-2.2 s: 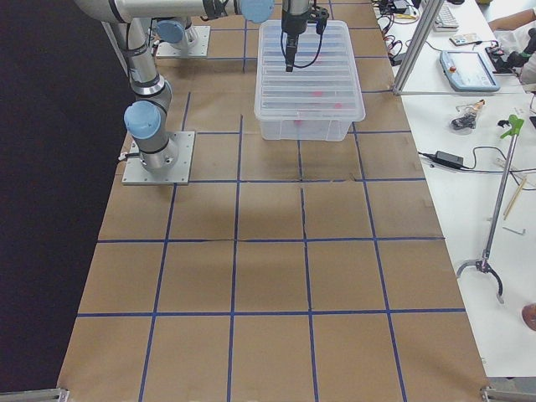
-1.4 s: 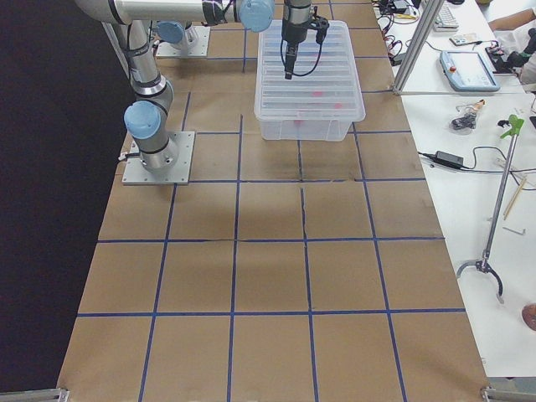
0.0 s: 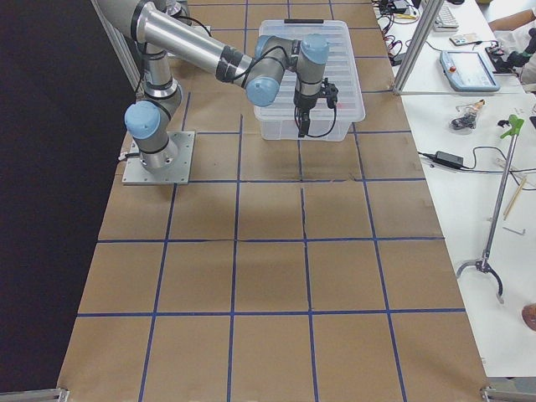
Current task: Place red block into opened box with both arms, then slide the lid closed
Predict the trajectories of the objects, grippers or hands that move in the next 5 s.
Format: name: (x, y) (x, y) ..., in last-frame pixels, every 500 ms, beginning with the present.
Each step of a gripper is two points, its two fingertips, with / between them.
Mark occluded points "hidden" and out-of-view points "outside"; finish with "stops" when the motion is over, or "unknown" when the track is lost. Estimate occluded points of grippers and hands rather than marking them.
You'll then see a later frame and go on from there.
clear plastic box lid: (307, 68) (307, 80) (307, 92) (307, 101) stops
right gripper: (301, 137)/(302, 123) (301, 151)/(301, 137) (299, 165)/(300, 151) (297, 176)/(297, 161) (297, 178)/(298, 163) (298, 167)/(299, 153) (299, 120)/(300, 107) (300, 79)/(301, 69) (296, 66)/(297, 56) stops

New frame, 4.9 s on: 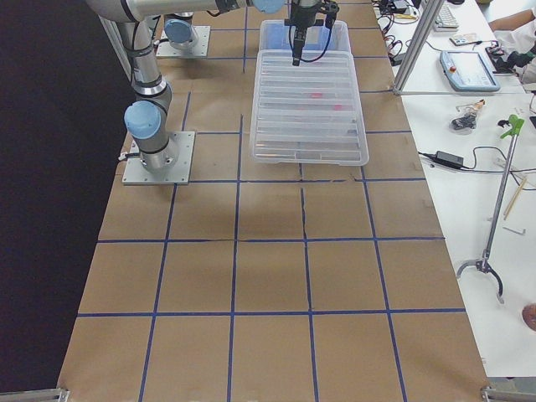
right gripper: (296, 65)/(296, 55) (296, 65)/(296, 55) (296, 65)/(296, 55) (295, 66)/(296, 55) (295, 66)/(296, 56) (294, 66)/(295, 56) (294, 66)/(295, 56) (295, 67)/(296, 57) (297, 102)/(298, 90) (300, 141)/(301, 128) (303, 181)/(304, 166)
left gripper: outside outside outside (290, 36)/(297, 37) (293, 56)/(300, 56) (294, 58)/(302, 58) (290, 53)/(303, 53) (283, 44)/(303, 44) outside outside outside

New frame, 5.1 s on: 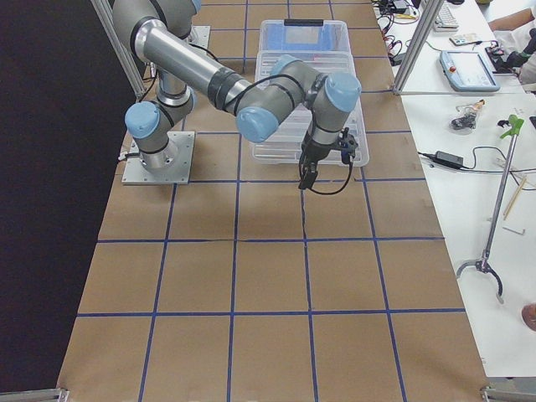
clear plastic box lid: (307, 105) (307, 105) (308, 99) (309, 94) (308, 88) (307, 80) (306, 74) stops
right gripper: (303, 188)/(305, 173) (297, 201)/(298, 185) (299, 189)/(300, 174) (301, 177)/(302, 163) (299, 168)/(301, 154) (300, 158)/(302, 144) (302, 148)/(302, 135) (302, 141)/(303, 127) (306, 122)/(306, 109) (309, 101)/(309, 90) (303, 89)/(304, 78)

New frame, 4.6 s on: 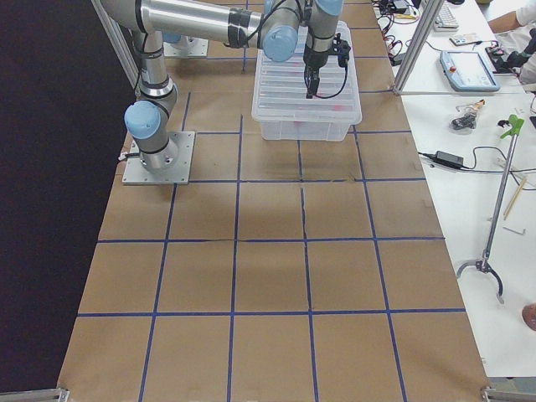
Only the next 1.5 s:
right gripper: (310, 98)/(310, 86) (302, 87)/(302, 76) (294, 77)/(295, 67) (289, 70)/(290, 59)

